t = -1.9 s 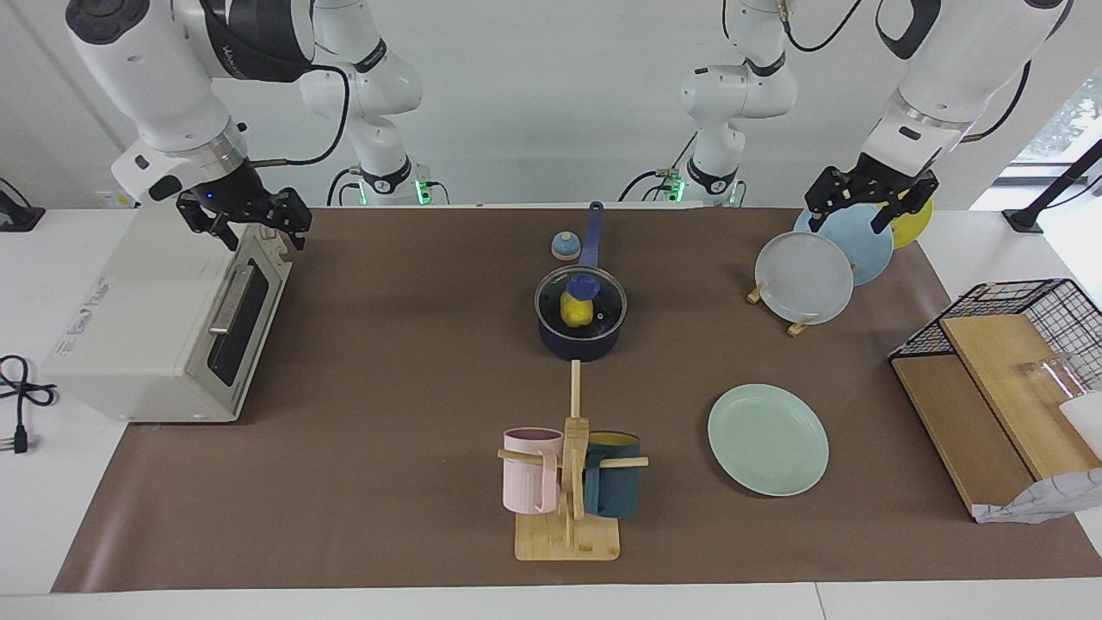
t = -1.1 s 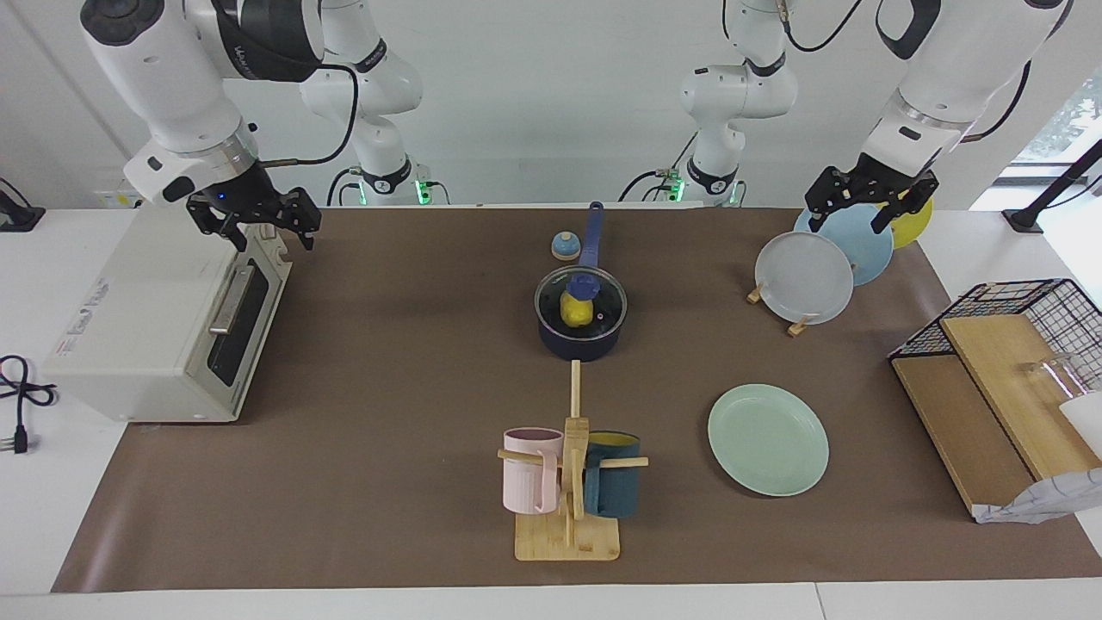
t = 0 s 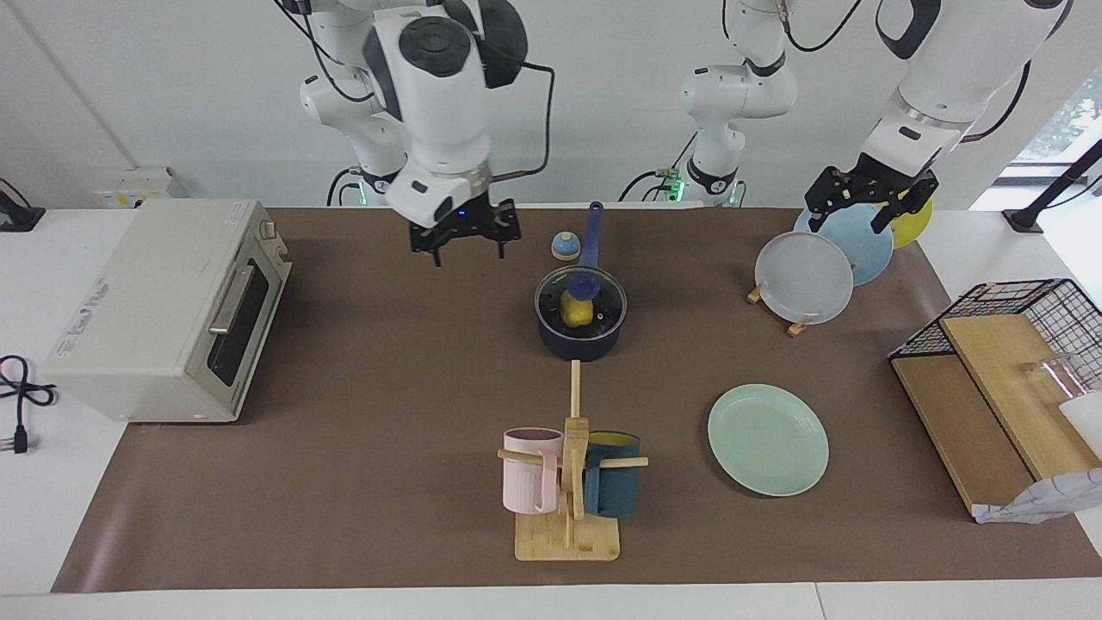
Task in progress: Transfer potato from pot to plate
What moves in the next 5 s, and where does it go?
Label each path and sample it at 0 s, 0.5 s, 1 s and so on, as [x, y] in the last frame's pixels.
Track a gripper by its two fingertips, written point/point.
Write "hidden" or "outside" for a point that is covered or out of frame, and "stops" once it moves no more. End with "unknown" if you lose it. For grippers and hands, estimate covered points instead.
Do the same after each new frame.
glass lid with blue knob: [580, 303] [580, 303] [580, 303] [580, 303] [580, 303] [562, 310] [436, 363] [368, 380] [332, 382] stops
robot's left gripper: [817, 228]/[875, 228] [817, 228]/[875, 228] [817, 228]/[875, 228] [817, 228]/[875, 228] [817, 228]/[875, 228] [817, 228]/[875, 228] [817, 228]/[875, 228] [797, 228]/[856, 229] [716, 230]/[772, 230] [612, 278]/[660, 274] [579, 304]/[623, 297]
robot's right gripper: [477, 264]/[533, 258] [553, 282]/[602, 276] [555, 294]/[602, 290] [558, 295]/[598, 291] [565, 295]/[597, 292] [552, 296]/[586, 293] [414, 357]/[452, 350] [319, 382]/[356, 375] [302, 377]/[338, 371] [304, 380]/[340, 374] [292, 381]/[345, 371]

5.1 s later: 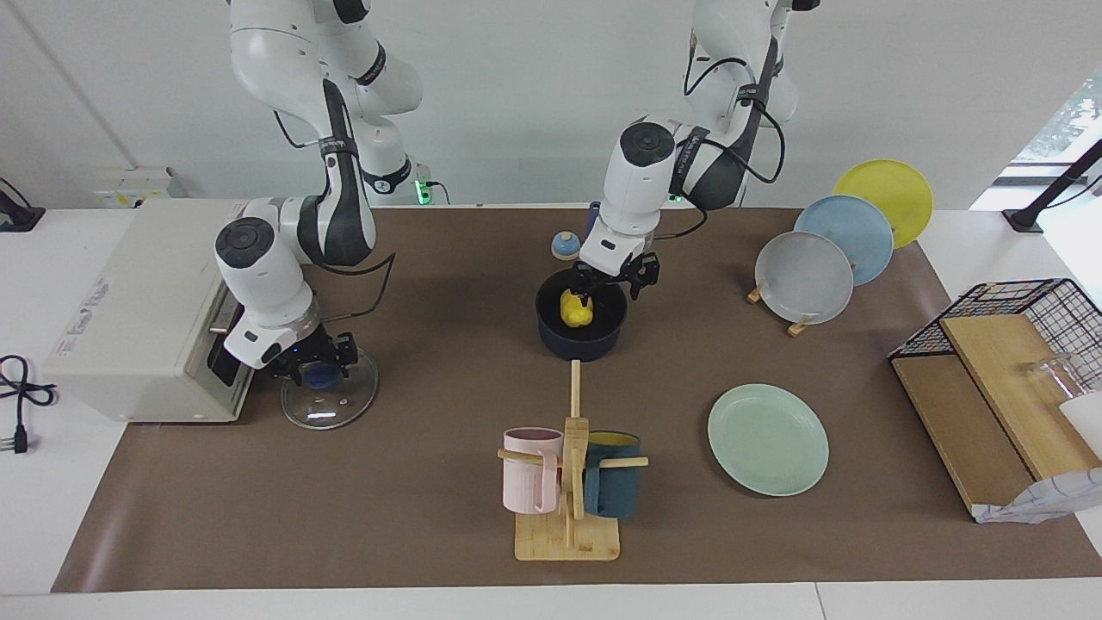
yellow potato: [577, 308] [577, 308] [577, 308] [578, 308] [580, 307] [617, 297] [696, 316] [753, 351] [770, 400] [774, 429] [772, 437]
robot's left gripper: [575, 304]/[619, 296] [560, 298]/[602, 291] [556, 308]/[597, 300] [562, 309]/[589, 304] [563, 308]/[590, 303] [599, 295]/[628, 287] [676, 310]/[707, 304] [747, 352]/[778, 348] [757, 409]/[788, 405] [761, 428]/[793, 425] [754, 429]/[803, 425]
robot's right gripper: [288, 376]/[342, 367] [260, 321]/[319, 315] [249, 262]/[310, 259] [241, 258]/[303, 255] [240, 258]/[302, 256] [238, 257]/[300, 255] [235, 256]/[298, 253] [239, 255]/[301, 252] [250, 256]/[312, 252] stops

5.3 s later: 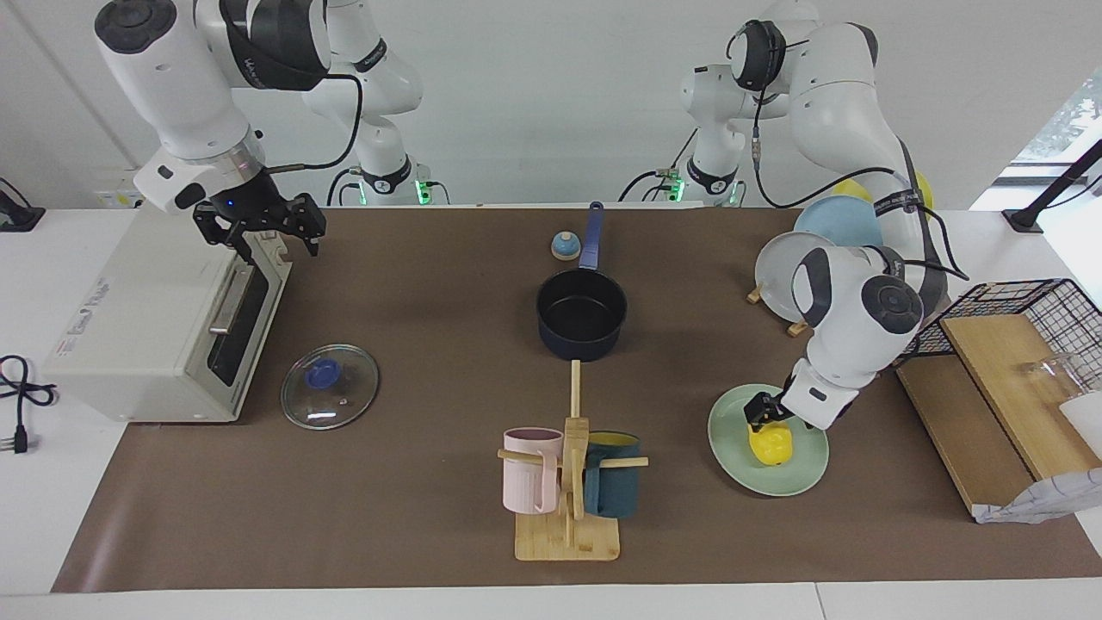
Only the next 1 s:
robot's left gripper: [768, 418]/[819, 413] [806, 342]/[861, 337] [830, 250]/[888, 245]

